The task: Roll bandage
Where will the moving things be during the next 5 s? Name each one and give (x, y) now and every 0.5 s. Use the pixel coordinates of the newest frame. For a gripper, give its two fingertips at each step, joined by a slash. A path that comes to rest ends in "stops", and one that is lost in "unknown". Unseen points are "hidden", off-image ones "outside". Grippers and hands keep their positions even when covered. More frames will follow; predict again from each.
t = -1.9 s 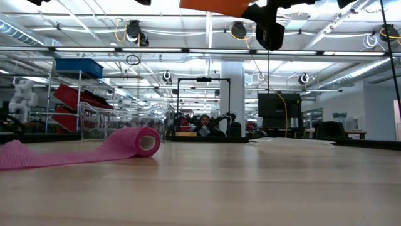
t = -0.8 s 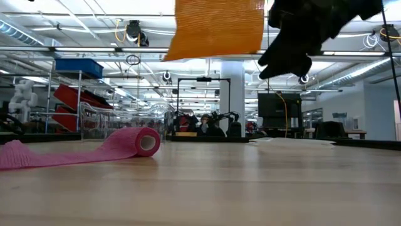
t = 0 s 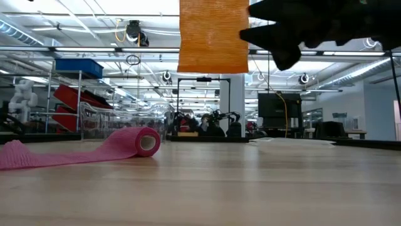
orange bandage roll: (214, 26) (213, 25) (212, 26) (214, 23) (221, 26) (221, 14) (221, 3) (225, 0) (230, 1) (234, 1) hidden
robot's left gripper: outside outside outside outside outside (192, 4)/(192, 4) outside outside outside outside outside
robot's right gripper: (245, 13)/(238, 34) (242, 12)/(239, 30) (251, 12)/(253, 24) (231, 29)/(231, 43) (232, 39)/(232, 39) outside outside outside outside outside/(229, 5) outside/(235, 11)

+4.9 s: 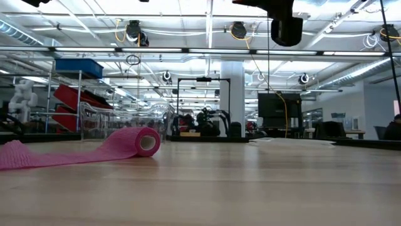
robot's right gripper: outside/(232, 0) (247, 24)/(249, 35) outside/(268, 4) outside outside outside outside outside outside outside (253, 3)/(253, 3)

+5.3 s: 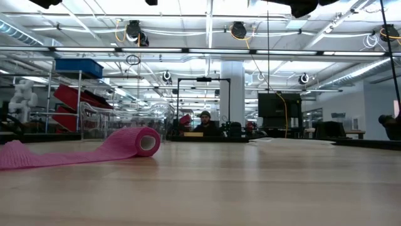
robot's left gripper: outside outside outside outside outside outside outside outside outside outside (183, 16)/(183, 12)

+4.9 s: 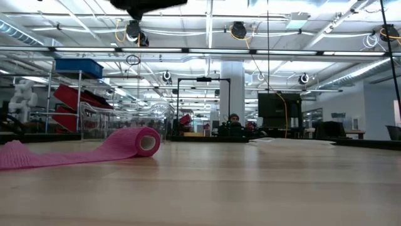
orange bandage roll: hidden (264, 72) (268, 132) (270, 140) stops
robot's left gripper: (187, 2)/outside (180, 18)/(180, 15) (193, 27)/(192, 22) (193, 27)/(192, 22) (193, 35)/(194, 31) (192, 48)/(194, 44) (187, 69)/(190, 67) (187, 72)/(189, 70) (185, 76)/(188, 75) (186, 79)/(189, 78) (186, 79)/(189, 78)
robot's right gripper: outside (287, 70)/(287, 70) (299, 136)/(296, 131) (347, 173)/(328, 162) (341, 87)/(332, 89) (279, 85)/(280, 85) (266, 118)/(269, 117) (263, 129)/(262, 127) (271, 140)/(269, 138) (273, 141)/(272, 140) (274, 141)/(273, 141)

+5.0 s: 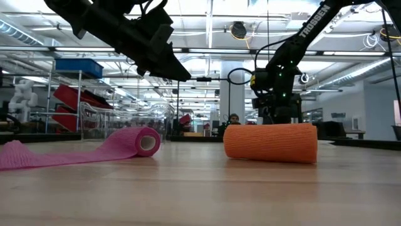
orange bandage roll: (271, 143) (271, 143) (271, 143) (271, 143) (271, 143) (271, 143) (270, 143) (268, 141) (273, 142) (279, 142) (277, 143)
clear plastic zipper bag: (291, 143) (287, 133) (265, 141) (257, 144) (257, 144) (257, 144) (261, 125) (272, 77) (276, 16) stops
robot's left gripper: (186, 79)/(189, 78) (187, 82)/(189, 81) (196, 55)/(196, 53) (197, 29)/(197, 28) (185, 55)/(185, 55) (178, 60)/(178, 60) (176, 62)/(176, 63) (176, 63)/(176, 63) outside outside outside
robot's right gripper: (274, 141)/(273, 141) (264, 117)/(264, 117) (261, 34)/(261, 34) (246, 40)/(246, 40) (241, 130)/(237, 128) (241, 145)/(238, 142) (245, 159)/(244, 159) (245, 96)/(245, 96) outside outside outside

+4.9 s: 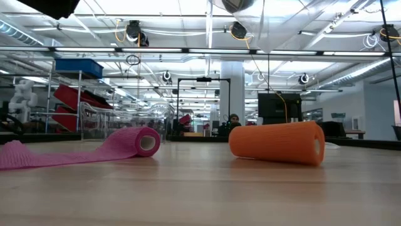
clear plastic zipper bag: (274, 14) (277, 14) (276, 14) (277, 16) (279, 18) (273, 30) (271, 26) (266, 25) (261, 24) (246, 26) (248, 60)
robot's left gripper: outside outside outside outside outside outside outside outside outside (218, 4)/(218, 4) (213, 27)/(213, 27)
robot's right gripper: outside outside outside outside outside outside (249, 1)/(249, 1) outside (236, 1)/(236, 1) (233, 4)/(233, 4) (236, 28)/(236, 29)

